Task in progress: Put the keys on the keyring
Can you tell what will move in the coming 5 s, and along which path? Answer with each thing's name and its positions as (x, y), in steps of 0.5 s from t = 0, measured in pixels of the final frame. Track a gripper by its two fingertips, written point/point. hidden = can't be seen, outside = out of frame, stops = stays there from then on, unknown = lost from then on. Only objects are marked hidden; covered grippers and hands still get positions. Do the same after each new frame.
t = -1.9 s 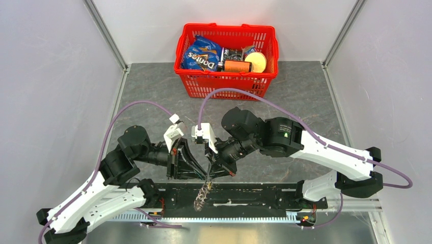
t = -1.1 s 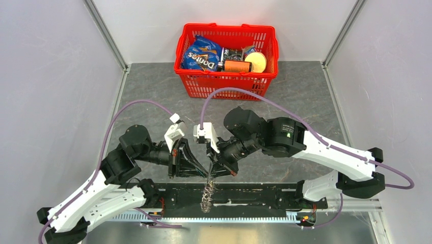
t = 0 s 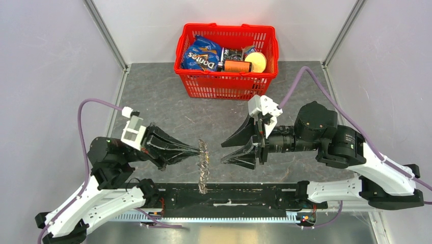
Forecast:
metal keyring disc with small rings: (203, 166) (199, 154) (190, 150) (183, 152) (179, 152) (180, 149) (179, 152) (178, 154) (183, 154) (204, 192) (215, 195)
key with yellow tag: (206, 156) (201, 143) (192, 137) (187, 140) (184, 142) (183, 140) (182, 141) (182, 141) (188, 150) (221, 181) (235, 187)
key with blue tag: hidden hidden (194, 135) (194, 139) (194, 143) hidden hidden (190, 142) hidden (208, 184) (214, 186)
key with black tag: hidden (193, 154) (196, 152) (194, 156) (191, 160) hidden hidden hidden hidden hidden (194, 184)
robot's left gripper: (201, 150)/(201, 150) (191, 134)/(191, 134) (181, 128)/(181, 128) (175, 129)/(175, 129) (174, 130)/(174, 130) (174, 129)/(174, 129) (174, 130)/(174, 130) (173, 130)/(173, 130) (172, 130)/(172, 130) (172, 130)/(172, 130) (168, 133)/(168, 133)
robot's right gripper: (221, 158)/(221, 144) (212, 146)/(213, 133) (205, 132)/(206, 121) (197, 136)/(197, 127) (189, 135)/(189, 129) (187, 135)/(187, 130) (184, 132)/(184, 132) (183, 132)/(183, 132) (185, 135)/(185, 135) (185, 134)/(185, 134) (208, 138)/(208, 138)

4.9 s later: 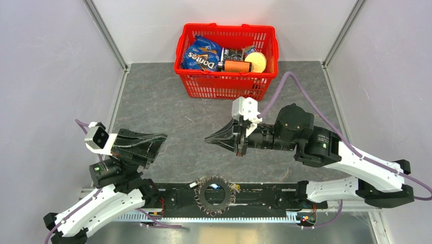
metal keyring disc with small rings: (215, 195) (215, 195) (215, 195) (215, 195) (215, 195) (214, 195) (208, 194) (215, 178) (220, 167) (231, 190) (233, 207)
key with yellow tag: (235, 187) (235, 187) (235, 187) (235, 187) (235, 187) hidden hidden hidden (230, 151) (233, 171) hidden
key with blue tag: (214, 186) (214, 186) (214, 186) (214, 186) (214, 186) (213, 187) (212, 184) (220, 163) (214, 159) hidden hidden
key with black tag: (194, 184) (194, 184) (194, 184) (194, 184) (194, 184) (193, 185) (191, 185) (200, 180) (204, 175) (217, 210) hidden
robot's left gripper: (166, 134)/(166, 134) (185, 130)/(184, 132) (193, 130)/(194, 141) (193, 134)/(195, 144) (192, 135)/(194, 146) (190, 135)/(192, 146) (190, 135)/(192, 146) (190, 135)/(193, 146) (188, 133)/(191, 145) (198, 142)/(199, 157) (209, 151)/(203, 171)
robot's right gripper: (205, 138)/(205, 138) (213, 150)/(219, 140) (226, 166)/(235, 160) (223, 181)/(234, 177) (221, 186)/(232, 183) (219, 190)/(228, 188) (222, 186)/(222, 186) (227, 172)/(227, 172) (230, 157)/(230, 157) (235, 175)/(235, 175) (233, 192)/(233, 192)

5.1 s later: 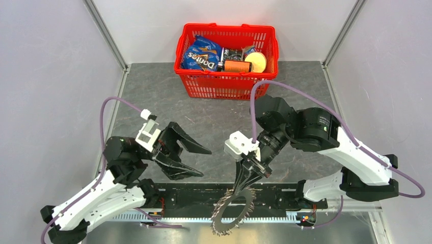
metal keyring disc with small rings: (233, 210) (228, 209) (223, 208) (221, 206) (220, 204) (220, 204) (223, 202) (229, 198) (234, 200) (238, 205) (237, 196)
key with yellow tag: hidden hidden hidden hidden hidden hidden hidden (225, 191) (229, 190) (233, 189) (234, 187)
key with blue tag: hidden hidden hidden hidden hidden hidden hidden (210, 214) (233, 221) (257, 224) hidden
robot's left gripper: (212, 152)/(204, 172) (219, 156)/(206, 173) (222, 159)/(208, 176) (226, 166)/(211, 181) (227, 184)/(209, 198) (228, 187)/(213, 198) (224, 195)/(224, 195) (225, 197)/(225, 197) (229, 197)/(229, 197) (233, 195)/(233, 195) (232, 194)/(232, 194)
robot's right gripper: (234, 193)/(234, 193) (228, 191)/(228, 191) (226, 189)/(226, 189) (225, 188)/(225, 188) (223, 186)/(223, 186) (223, 186)/(223, 186) (225, 187)/(225, 187) (239, 193)/(239, 193) (252, 202)/(247, 197) (241, 188)/(237, 180) (243, 188)/(239, 179)

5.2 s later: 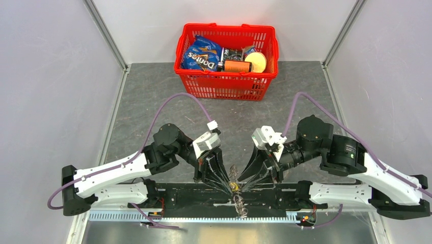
metal keyring disc with small rings: (237, 192) (235, 193) (238, 196) (239, 199) (241, 197) (243, 191) (238, 188) (237, 185) (235, 183) (234, 179) (230, 176)
key with yellow tag: (234, 186) (233, 185) (233, 184) (233, 183) (233, 183) (233, 183) (232, 183) (232, 183) (230, 182) (230, 177) (228, 171)
robot's left gripper: (233, 192)/(233, 192) (233, 191)/(233, 191) (233, 190)/(233, 190) (233, 190)/(233, 190) (233, 189)/(233, 189) (233, 189)/(233, 189) (232, 189)/(232, 189) (232, 189)/(232, 189) (230, 189)/(230, 189) (233, 184)/(233, 184) (228, 175)/(228, 175)
robot's right gripper: (241, 188)/(238, 180) (240, 189)/(237, 182) (240, 188)/(239, 184) (239, 186)/(239, 186) (243, 185)/(243, 185) (245, 181)/(245, 181) (242, 174)/(242, 174) (242, 171)/(242, 171) (238, 169)/(238, 169) (235, 167)/(235, 167) (236, 164)/(236, 164)

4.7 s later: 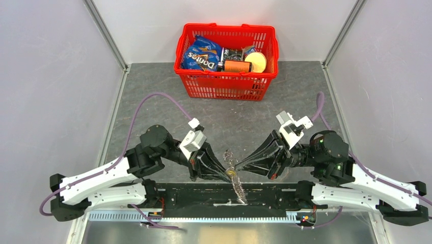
metal keyring disc with small rings: (234, 177) (229, 182) (235, 201) (237, 201) (239, 201) (240, 201) (240, 201) (240, 201) (239, 201) (235, 200) (230, 195)
key with yellow tag: (230, 173) (230, 176) (241, 194) (237, 190) (233, 186) (232, 184) (232, 184) (232, 184) (231, 184) (228, 183) (228, 176)
key with blue tag: hidden hidden (224, 211) (221, 201) (219, 191) (218, 187) (218, 187) (218, 187) (218, 187) (216, 188) (213, 184)
key with black tag: hidden hidden (235, 222) (235, 224) (235, 226) (235, 227) (235, 227) (235, 227) (235, 227) (234, 226) (224, 221)
robot's left gripper: (232, 179)/(232, 179) (228, 175)/(228, 175) (228, 174)/(228, 175) (224, 172)/(223, 173) (220, 155)/(220, 164) (203, 139)/(215, 152) (192, 136)/(206, 147) stops
robot's right gripper: (234, 165)/(234, 165) (236, 163)/(236, 163) (236, 162)/(236, 162) (234, 158)/(235, 155) (235, 164)/(247, 157) (229, 149)/(247, 142) (238, 177)/(255, 170) (244, 188)/(261, 184) (238, 190)/(253, 187) (241, 188)/(244, 188) (243, 182)/(243, 182)

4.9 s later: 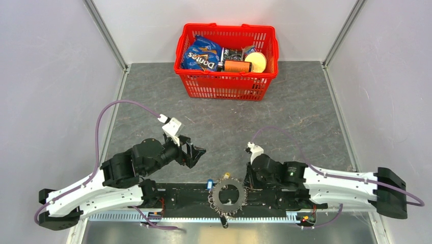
metal keyring disc with small rings: (228, 195) (241, 189) (237, 184) (235, 186) (235, 193) (245, 195) (245, 195) (242, 194) (241, 193) (247, 194) (251, 193)
key with yellow tag: (226, 177) (239, 168) hidden hidden (230, 166) (221, 186) (216, 202) (226, 183) (241, 162) (237, 176) (227, 192)
key with blue tag: (210, 184) (235, 182) hidden (241, 182) (234, 184) (232, 197) hidden (231, 201) (239, 181) (240, 188) (236, 201)
robot's left gripper: (191, 139)/(206, 149) (193, 138)/(206, 148) (197, 138)/(210, 149) (204, 137)/(215, 150) (212, 139)/(221, 154) (217, 148)/(222, 166) (224, 164)/(220, 186) (218, 167)/(213, 190) (220, 161)/(219, 182) (225, 157)/(225, 179) (228, 161)/(224, 185)
robot's right gripper: (243, 184)/(243, 184) (242, 173)/(242, 173) (240, 169)/(240, 169) (235, 171)/(235, 171) (232, 177)/(232, 177) (242, 184)/(242, 184) (239, 180)/(239, 180) (239, 176)/(239, 176) (242, 176)/(242, 176) (246, 178)/(246, 178) (246, 179)/(246, 179)

